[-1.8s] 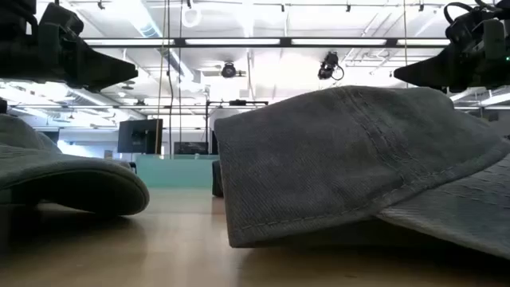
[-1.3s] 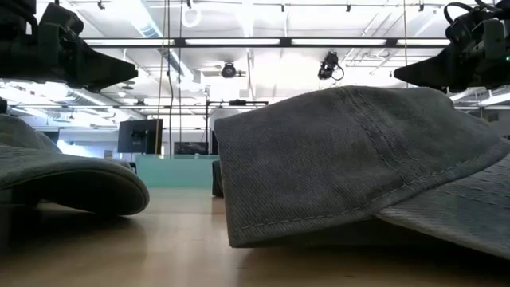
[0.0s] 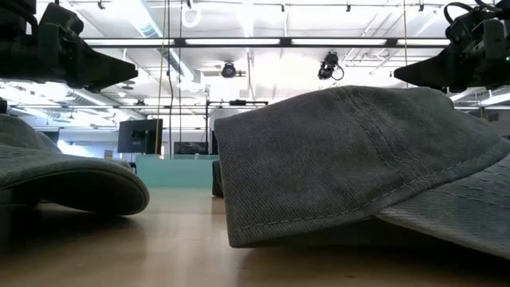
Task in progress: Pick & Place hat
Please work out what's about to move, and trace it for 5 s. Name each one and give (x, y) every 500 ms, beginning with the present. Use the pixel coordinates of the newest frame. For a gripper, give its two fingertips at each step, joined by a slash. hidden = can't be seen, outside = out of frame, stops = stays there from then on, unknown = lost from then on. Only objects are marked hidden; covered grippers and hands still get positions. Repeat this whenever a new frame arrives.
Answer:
robot's left gripper: (137, 75)/(133, 71) (137, 75)/(133, 71) (137, 75)/(134, 71) (137, 75)/(133, 71) (137, 62)/(134, 55) (137, 59)/(133, 45) (132, 16)/(128, 2) (162, 33)/(162, 22) (176, 63)/(179, 56) (179, 78)/(182, 71) (180, 92)/(178, 85)

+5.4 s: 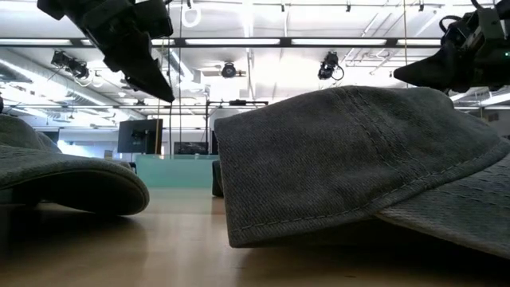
dark gray cap: (277, 171) (277, 171) (277, 171) (277, 171) (277, 171) (277, 171) (278, 171) (283, 168) (296, 121) hidden hidden
robot's left gripper: (173, 99)/(169, 91) (175, 95)/(169, 88) (181, 93)/(177, 87) (185, 99)/(185, 95) (185, 99)/(185, 95) (189, 93)/(189, 88) stops
robot's right gripper: (394, 73)/(394, 74) (394, 59)/(394, 60) outside/(395, 2) (343, 51)/(340, 63) (299, 78)/(299, 87) (286, 96)/(287, 104) (290, 135)/(292, 138) (293, 160)/(296, 162) (297, 124)/(297, 124) (363, 54)/(364, 54) (386, 102)/(386, 102)

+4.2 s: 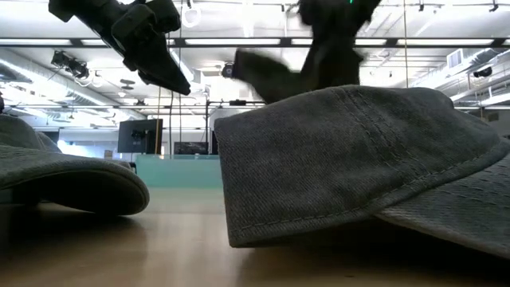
robot's left gripper: (190, 92)/(189, 87) (190, 92)/(189, 87) (190, 92)/(189, 86) (190, 92)/(189, 87) (190, 92)/(189, 87) (190, 92)/(189, 87) (198, 71)/(193, 61) (195, 66)/(189, 55) (195, 65)/(189, 54) (207, 56)/(206, 48) (210, 51)/(208, 43)
robot's right gripper: (305, 71)/(306, 72) (384, 63)/(385, 63) (386, 126)/(387, 125) (388, 139)/(390, 138) (393, 145)/(394, 145) (385, 147)/(391, 146) (366, 122)/(371, 122) (385, 98)/(388, 102) (424, 78)/(425, 87) outside outside

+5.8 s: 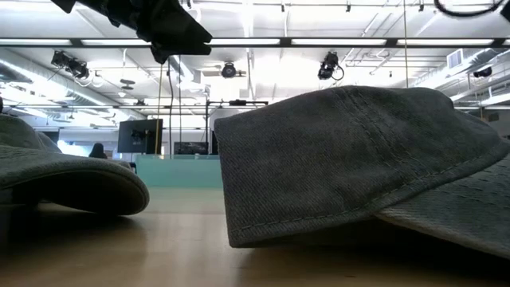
dark cap: hidden (508, 100) (484, 105) (414, 88) (400, 102) hidden hidden hidden hidden hidden hidden
light gray cap: (44, 161) (44, 161) (44, 161) (44, 161) (44, 161) (44, 161) (44, 161) (44, 161) (44, 161) (48, 162) (76, 161)
olive green cap: (41, 166) (41, 166) (41, 166) (41, 166) (41, 166) (41, 166) (41, 166) (41, 166) (41, 166) (44, 166) (52, 165)
robot's left gripper: (210, 50)/(210, 39) (210, 51)/(211, 39) (210, 51)/(211, 39) (222, 36)/(223, 25) (220, 49)/(223, 41) (217, 57)/(220, 50) (215, 46)/(217, 37) (122, 72)/(132, 66) (2, 125)/(21, 126) (4, 157)/(24, 153) (55, 156)/(56, 156)
robot's right gripper: outside outside (470, 97)/(469, 97) (388, 72)/(388, 72) (374, 115)/(374, 114) (371, 149)/(372, 148) (380, 140)/(382, 135) (377, 102)/(382, 101) (360, 91)/(365, 91) (356, 89)/(361, 89) (356, 89)/(361, 90)

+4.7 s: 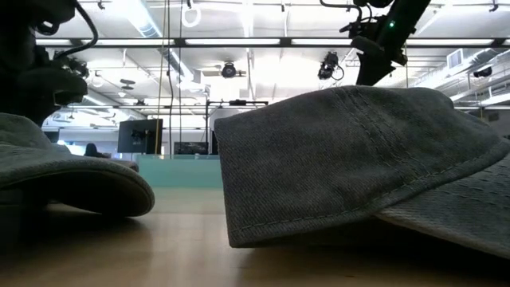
light gray cap: (52, 163) (97, 159) (112, 146) (169, 94) (186, 115) (196, 131) (204, 139) (206, 138) (206, 140) (203, 147) (199, 155)
olive green cap: (46, 166) (57, 165) stops
robot's left gripper: (12, 165)/(22, 164) (82, 137)/(82, 137) (127, 105)/(127, 105) (185, 58)/(185, 58) (190, 84)/(190, 84) (211, 114)/(211, 114) (206, 120)/(206, 120) (209, 125)/(209, 125) (211, 116)/(211, 116) (204, 121)/(204, 122) (205, 129)/(207, 129)

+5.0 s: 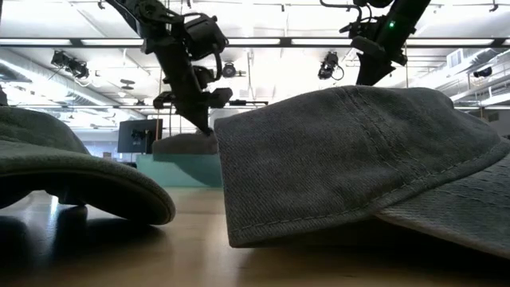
olive green cap: (59, 165) (59, 165) (59, 165) (59, 165) (59, 165) (60, 166) (61, 166) (68, 159) (135, 81) (231, 114) (239, 112)
robot's left gripper: (205, 129)/(207, 129) (219, 118)/(226, 117) (236, 57)/(236, 51) (201, 32)/(195, 15) (49, 69)/(40, 39) (25, 128)/(4, 109) (75, 109)/(28, 103) (75, 173)/(64, 174) (157, 83)/(157, 83) (237, 92)/(237, 92) (247, 90)/(247, 89)
robot's right gripper: (356, 89)/(361, 90) (354, 88)/(358, 88) (349, 78)/(351, 81) (398, 14)/(381, 30) (415, 58)/(393, 73) (405, 64)/(384, 78) (403, 63)/(382, 76) (375, 43)/(356, 58) outside (307, 17)/(303, 30) (330, 73)/(333, 81)

